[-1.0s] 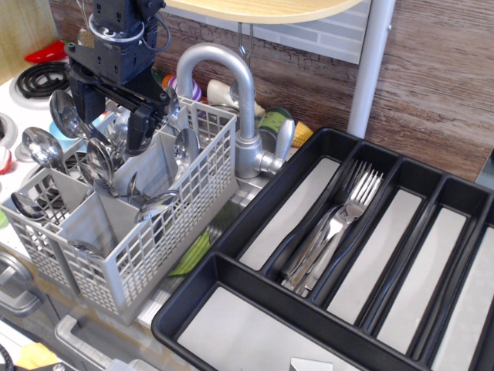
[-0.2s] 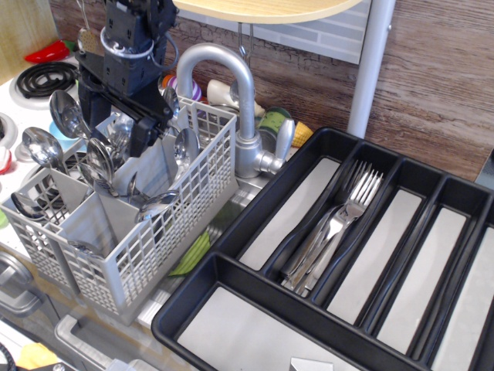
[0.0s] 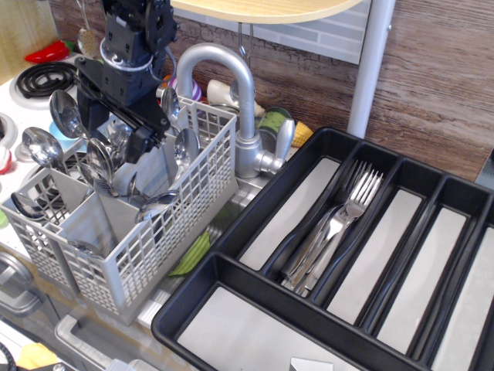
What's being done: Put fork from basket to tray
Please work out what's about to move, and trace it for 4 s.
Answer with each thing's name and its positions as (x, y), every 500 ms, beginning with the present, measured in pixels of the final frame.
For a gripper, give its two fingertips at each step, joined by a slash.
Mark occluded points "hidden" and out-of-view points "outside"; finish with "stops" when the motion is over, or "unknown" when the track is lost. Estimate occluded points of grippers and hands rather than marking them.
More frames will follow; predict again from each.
silver metal fork: (110, 197) (110, 197) (109, 197) (112, 179) (126, 108) (193, 85) (261, 129) (286, 181) (292, 210)
black robot gripper: (91, 132)/(131, 162) (93, 144)/(125, 174) (96, 146)/(113, 166) (100, 125)/(109, 130) (124, 37)/(133, 43) outside (263, 56)/(272, 60) (286, 113)/(294, 118) (291, 150)/(299, 155)

